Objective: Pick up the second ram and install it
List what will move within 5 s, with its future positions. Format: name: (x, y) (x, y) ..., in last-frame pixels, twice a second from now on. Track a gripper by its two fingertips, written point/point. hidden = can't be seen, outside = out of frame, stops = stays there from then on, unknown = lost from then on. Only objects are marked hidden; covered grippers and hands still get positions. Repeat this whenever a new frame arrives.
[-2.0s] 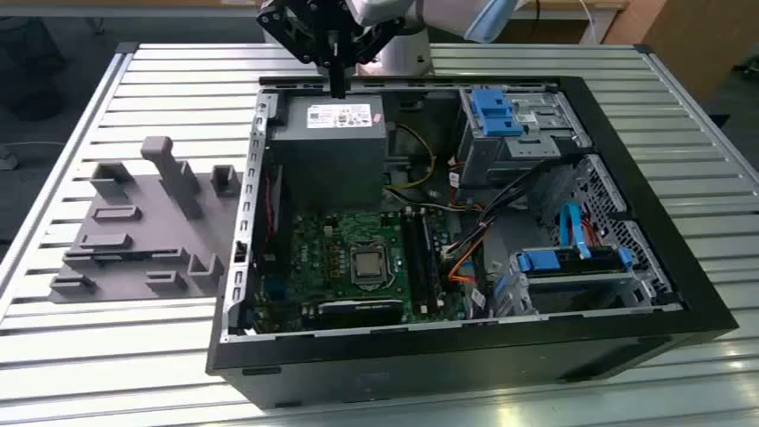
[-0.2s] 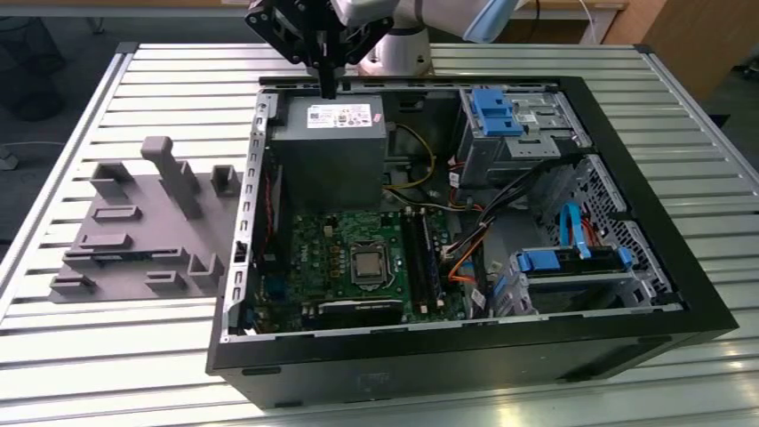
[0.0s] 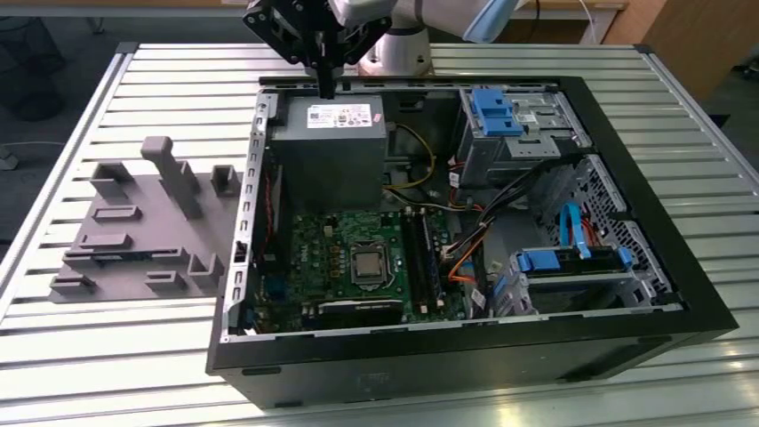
gripper: (325, 103)/(324, 103) (323, 103)/(322, 103) (320, 103)/(320, 103) (318, 103)/(317, 103) (315, 104)/(315, 104) (313, 104)/(313, 104) (310, 104)/(310, 104) (306, 105)/(305, 105) (301, 105)/(300, 105) (296, 105)/(296, 105) (293, 105)/(292, 105)

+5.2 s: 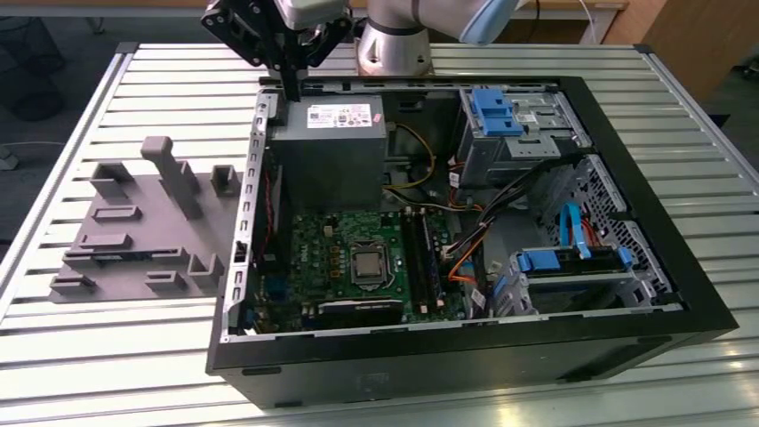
gripper: (291, 106)/(291, 106) (288, 106)/(288, 106) (286, 106)/(285, 106) (283, 106)/(282, 106) (280, 106)/(280, 106) (278, 107)/(277, 107) (275, 107)/(274, 107) (272, 107)/(271, 107) (269, 107)/(268, 107) stops

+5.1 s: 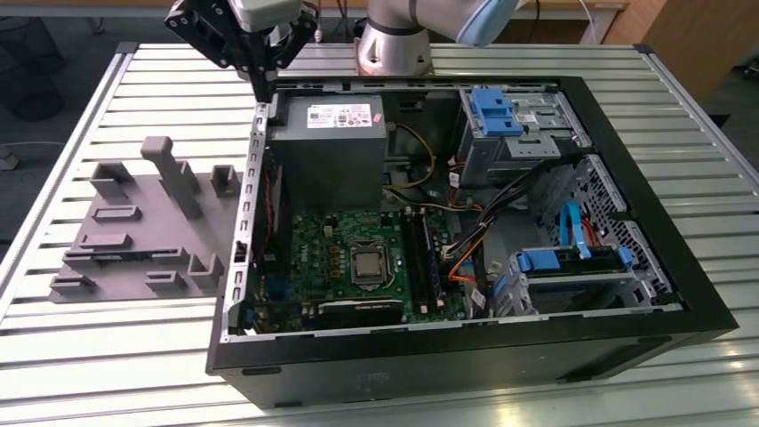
gripper: (263, 108)/(262, 108) (259, 108)/(259, 108) (255, 108)/(255, 108) (251, 108)/(251, 108) (246, 109)/(246, 109) (241, 109)/(240, 109) (235, 109)/(234, 109) (229, 110)/(228, 110) (222, 110)/(222, 110) (216, 111)/(215, 111) (212, 114)/(212, 114)

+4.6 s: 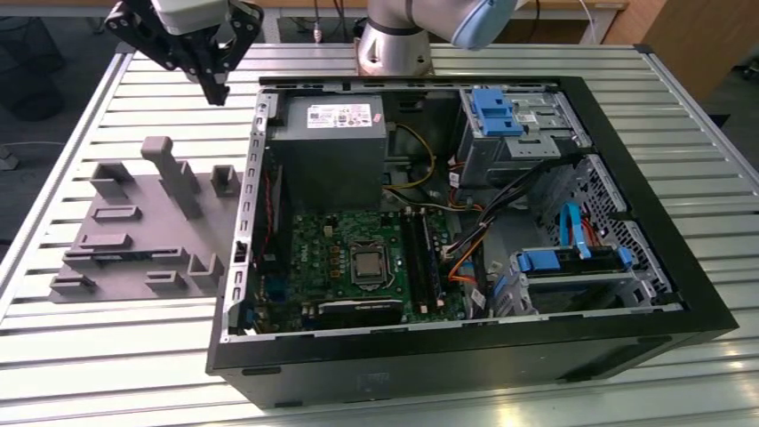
gripper: (215, 111)/(215, 111) (212, 115)/(211, 115) (211, 116)/(211, 116) (209, 116)/(208, 116) (203, 116)/(203, 116) (197, 117)/(197, 117) (193, 122)/(192, 122) (187, 123)/(187, 123) (181, 125)/(180, 125) (175, 126)/(175, 126) (170, 127)/(169, 127)

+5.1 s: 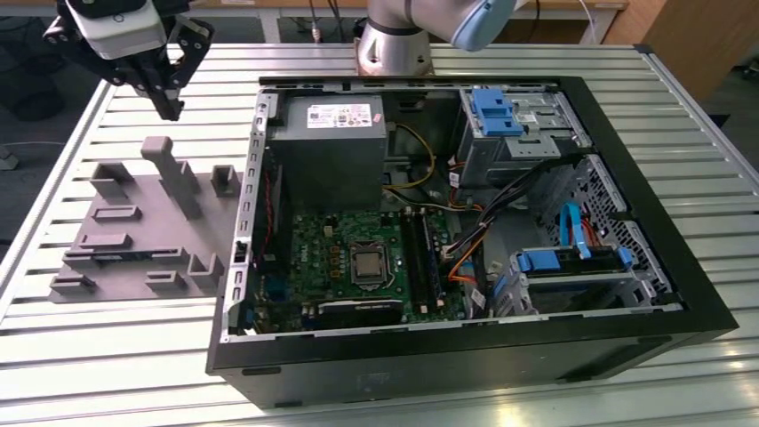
gripper: (169, 128)/(168, 128) (162, 129)/(162, 129) (156, 133)/(156, 133) (152, 139)/(151, 139) (147, 144)/(146, 144) (141, 148)/(141, 148) (139, 152)/(138, 152) (136, 155)/(136, 155) (130, 159)/(130, 159) (118, 165)/(117, 165) (112, 171)/(111, 171)

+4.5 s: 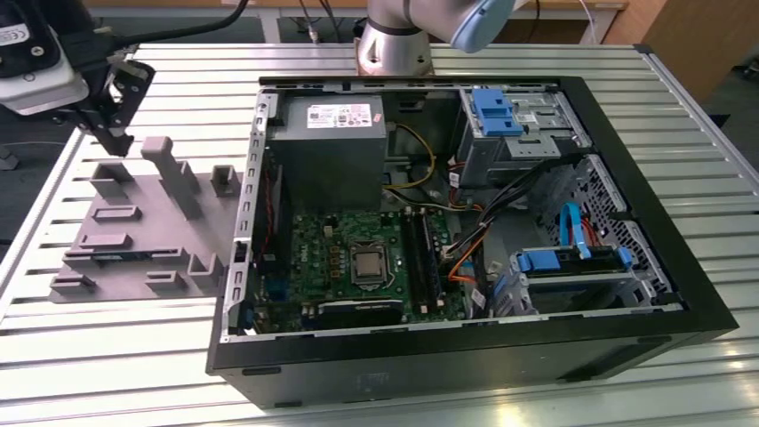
gripper: (118, 165)/(117, 165) (112, 171)/(111, 171) (105, 177)/(104, 177) (97, 180)/(96, 180) (89, 183)/(88, 183) (84, 186)/(83, 186) (81, 189)/(81, 189) stops

